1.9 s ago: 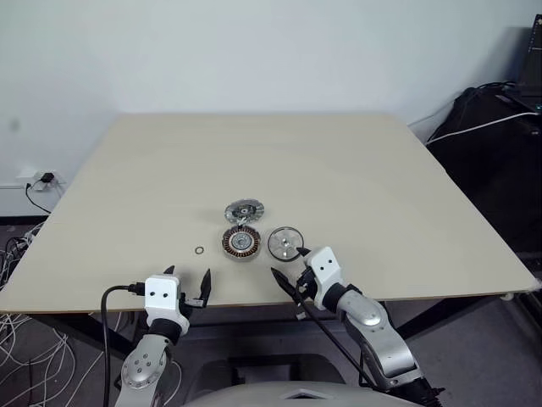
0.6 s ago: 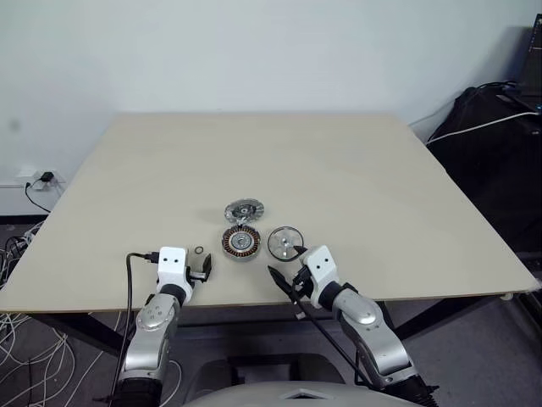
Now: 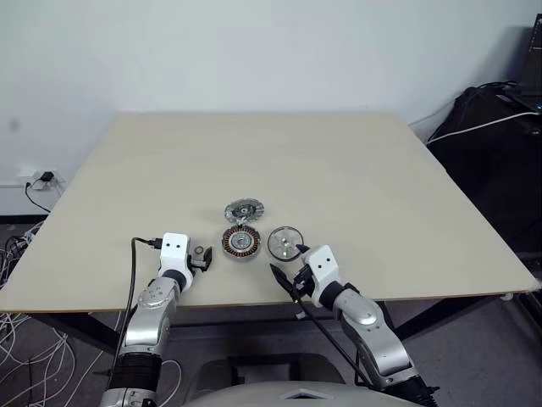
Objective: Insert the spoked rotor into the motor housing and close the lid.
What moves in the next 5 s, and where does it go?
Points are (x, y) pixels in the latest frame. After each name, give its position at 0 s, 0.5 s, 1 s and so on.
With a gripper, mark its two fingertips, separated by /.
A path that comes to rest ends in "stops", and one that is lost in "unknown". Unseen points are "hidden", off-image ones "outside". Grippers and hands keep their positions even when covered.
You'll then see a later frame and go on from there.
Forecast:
small metal ring washer: (199, 250) (199, 250) (202, 249) (208, 245) (214, 241) (241, 237) stops
left gripper: (180, 245)/(211, 247) (186, 245)/(213, 247) (198, 245)/(213, 245) (205, 241)/(216, 241) (211, 237)/(219, 237) (237, 234)/(245, 236) (236, 233)/(253, 240) (230, 230)/(255, 242) (216, 227)/(244, 239) (196, 243)/(216, 245) (207, 250)/(219, 251)
right gripper: (270, 264)/(296, 244) (270, 263)/(296, 244) (270, 263)/(297, 244) (270, 263)/(297, 245) (270, 264)/(297, 245) (271, 264)/(298, 245) (272, 263)/(299, 245) (272, 262)/(299, 245) (271, 261)/(298, 243) (265, 254)/(289, 237) (251, 248)/(264, 238)

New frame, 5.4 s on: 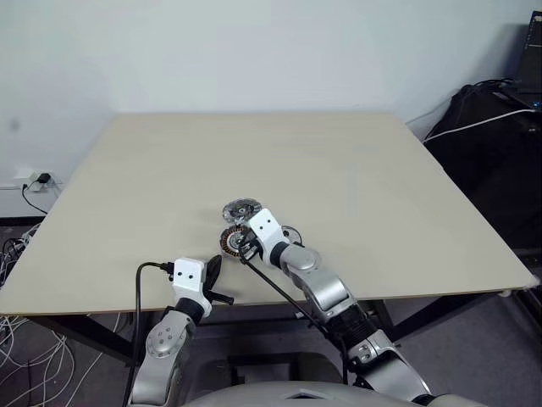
left gripper: (215, 255)/(221, 255) (215, 258)/(221, 258) (218, 259)/(224, 259) (214, 259)/(220, 258) (203, 265)/(209, 264) (204, 267)/(210, 266) (210, 263)/(216, 262) (210, 262)/(216, 261) (212, 263)/(218, 262) stops
right gripper: (240, 242)/(244, 238) (234, 242)/(238, 238) (235, 244)/(239, 240) (241, 247)/(245, 242) (235, 244)/(239, 239) (232, 245)/(236, 240) (235, 239)/(239, 235) (235, 243)/(239, 239) (254, 240)/(260, 238) (278, 235)/(287, 235) (287, 233)/(293, 235)

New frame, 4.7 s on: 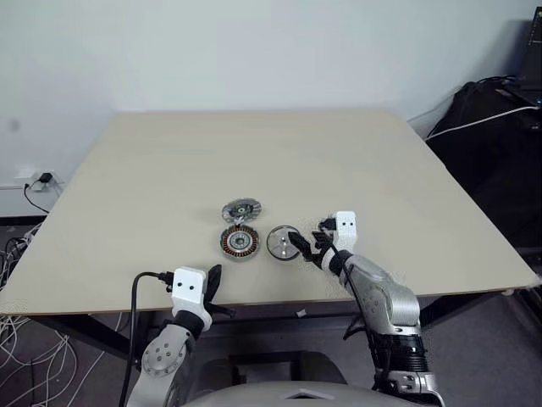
spoked rotor: (285, 243) (285, 243) (284, 242) (279, 238) (289, 232) (264, 235) (240, 237) (233, 238) (233, 239) (235, 239) (235, 243)
right gripper: (288, 232)/(297, 234) (286, 235)/(291, 237) (282, 240)/(286, 242) (284, 245)/(288, 246) (292, 240)/(295, 243) (268, 241)/(271, 245) (244, 242)/(248, 246) (237, 243)/(240, 247) (237, 243)/(240, 247) (238, 241)/(242, 247) (231, 231)/(242, 241)

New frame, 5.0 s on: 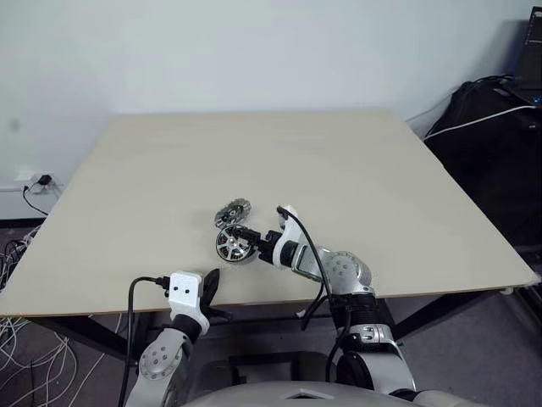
right gripper: (231, 231)/(242, 241) (251, 222)/(256, 228) (239, 237)/(246, 238) (227, 251)/(235, 248) (223, 251)/(230, 246) (227, 244)/(234, 242) (233, 234)/(240, 238) (233, 230)/(240, 238) (228, 233)/(235, 233) (232, 240)/(238, 238) (234, 242)/(240, 238)

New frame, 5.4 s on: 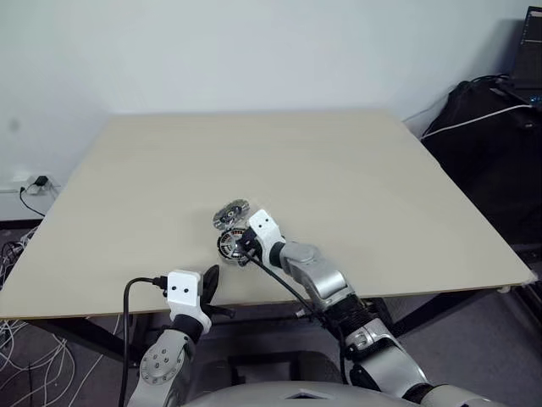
spoked rotor: (236, 245) (236, 245) (237, 244) (238, 244) (238, 244) (236, 244) (235, 244) (235, 244) (235, 242) (255, 246) (275, 250)
motor housing with copper coils: (237, 247) (237, 247) (238, 246) (239, 246) (239, 246) (237, 246) (235, 246) (235, 246) (235, 245) (255, 249) (274, 254)
round metal motor lid: (231, 215) (231, 215) (233, 214) (233, 214) (233, 214) (228, 215) (226, 215) (226, 215) (227, 215) (258, 218) (289, 221)
left gripper: (213, 265)/(218, 265) (212, 264)/(218, 264) (211, 262)/(217, 262) (205, 265)/(211, 265) (208, 275)/(213, 275) (209, 278)/(214, 277) (213, 272)/(218, 272) (214, 272)/(218, 271) (214, 272)/(218, 271) (215, 276)/(220, 276) (216, 280)/(221, 280)
right gripper: (236, 243)/(242, 239) (241, 261)/(251, 235) (238, 272)/(245, 231) (238, 275)/(243, 231) (237, 264)/(241, 231) (238, 267)/(241, 230) (238, 270)/(240, 228) (236, 266)/(239, 229) (234, 260)/(237, 227) (251, 262)/(258, 231) (268, 265)/(279, 236)

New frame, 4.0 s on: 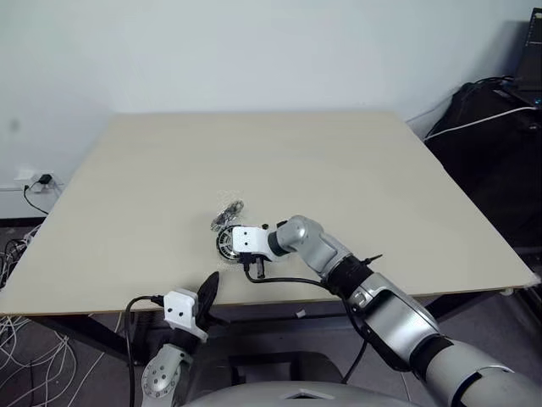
spoked rotor: (235, 242) (255, 246) (275, 250) (275, 256) (273, 258) (276, 257) (279, 257) (280, 257) (280, 252) (283, 243) (281, 253)
motor housing with copper coils: (235, 245) (255, 249) (274, 254) (276, 258) (274, 260) (277, 260) (280, 259) (280, 259) (280, 255) (281, 248) (279, 257)
round metal motor lid: (227, 215) (258, 218) (289, 221) (292, 226) (289, 227) (292, 228) (295, 229) (296, 229) (300, 227) (311, 224) (307, 234)
left gripper: (214, 272)/(218, 271) (215, 276)/(220, 276) (216, 280)/(221, 280) (215, 281)/(220, 281) (214, 281)/(219, 281) (217, 278)/(222, 278) (216, 279)/(221, 278) (216, 283)/(221, 282) (215, 283)/(220, 283) (211, 270)/(216, 270) (220, 264)/(225, 264)
right gripper: (234, 260)/(237, 227) (251, 262)/(258, 231) (268, 265)/(279, 236) (260, 266)/(279, 239) (243, 265)/(271, 236) (263, 282)/(277, 239) (281, 288)/(287, 241) (282, 278)/(286, 241) (277, 269)/(286, 237) (276, 261)/(290, 231) (270, 268)/(287, 239)

